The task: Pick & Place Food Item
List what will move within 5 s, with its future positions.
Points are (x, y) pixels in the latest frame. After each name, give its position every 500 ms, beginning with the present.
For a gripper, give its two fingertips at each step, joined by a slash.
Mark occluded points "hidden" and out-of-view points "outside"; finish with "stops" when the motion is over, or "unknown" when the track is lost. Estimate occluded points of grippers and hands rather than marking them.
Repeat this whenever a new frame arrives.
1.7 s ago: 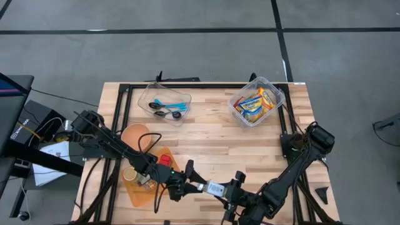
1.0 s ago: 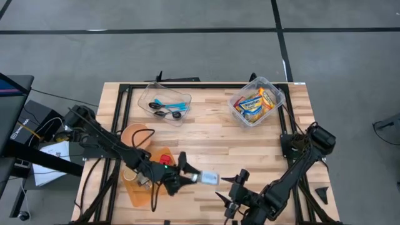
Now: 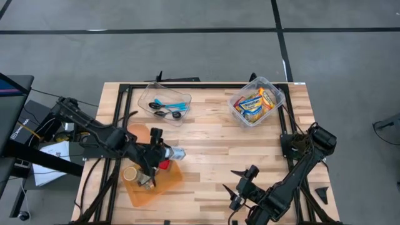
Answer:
white-capped spice jar: (173, 153) (165, 163) (154, 173) hidden hidden hidden hidden hidden hidden (169, 173) (169, 173)
robot's left gripper: (172, 148)/(170, 157) (161, 150)/(160, 160) (150, 162)/(150, 171) (150, 171)/(150, 180) (162, 174)/(162, 183) (169, 169)/(168, 178) (172, 167)/(170, 176) (172, 167)/(170, 176) (172, 165)/(169, 176) (174, 144)/(171, 162) (162, 134)/(161, 141)

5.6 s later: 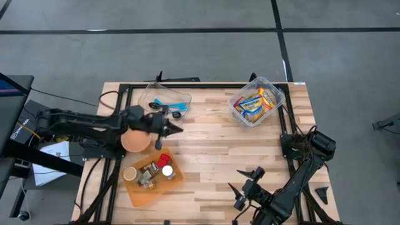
robot's left gripper: (183, 132)/(183, 132) (176, 138)/(176, 138) (161, 142)/(161, 142) (154, 144)/(154, 144) (154, 146)/(154, 146) (157, 138)/(157, 138) (158, 132)/(158, 132) (160, 133)/(160, 133) stops
robot's right gripper: (229, 183)/(237, 170) (228, 180)/(236, 169) (225, 174)/(234, 164) (222, 167)/(233, 158) (223, 171)/(233, 161) (220, 177)/(228, 166) (225, 175)/(233, 164) (223, 168)/(226, 164) (215, 162)/(216, 160) (203, 181)/(203, 181) (222, 158)/(222, 158)

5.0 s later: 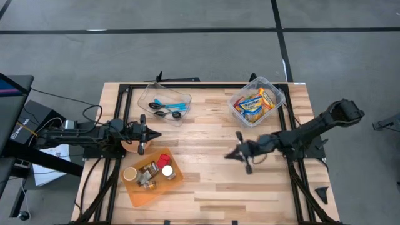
robot's right gripper: (222, 158)/(222, 158) (238, 159)/(238, 159) (239, 148)/(239, 148) (242, 143)/(242, 143) (247, 138)/(247, 138) stops

